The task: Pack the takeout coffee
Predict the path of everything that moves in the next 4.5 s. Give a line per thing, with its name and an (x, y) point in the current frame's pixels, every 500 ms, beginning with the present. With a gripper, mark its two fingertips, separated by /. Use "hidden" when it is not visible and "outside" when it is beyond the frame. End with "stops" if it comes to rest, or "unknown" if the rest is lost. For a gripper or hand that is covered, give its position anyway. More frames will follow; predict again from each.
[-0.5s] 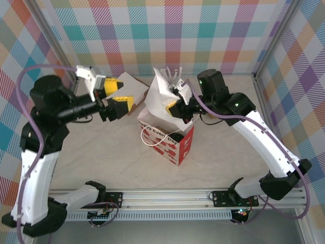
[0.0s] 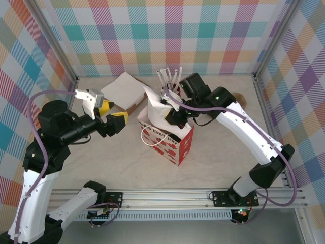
white paper napkin: (164, 116) (164, 119) (164, 122) (163, 125) stops
robot's left gripper: (115, 103)/(128, 113) (114, 104)/(128, 113) (115, 104)/(128, 113) (116, 105)/(128, 114) (116, 105)/(129, 113) (115, 105)/(129, 114) (95, 116)/(115, 116) (90, 136)/(110, 132) (93, 131)/(112, 127) (97, 125)/(115, 122)
robot's right gripper: (166, 120)/(166, 119) (165, 125)/(165, 125) (164, 129)/(169, 121) (165, 123)/(166, 122) (168, 127)/(169, 126) (166, 125)/(172, 116) (183, 114)/(200, 101) (217, 129)/(237, 129) (221, 127)/(239, 130) (216, 119)/(233, 120)

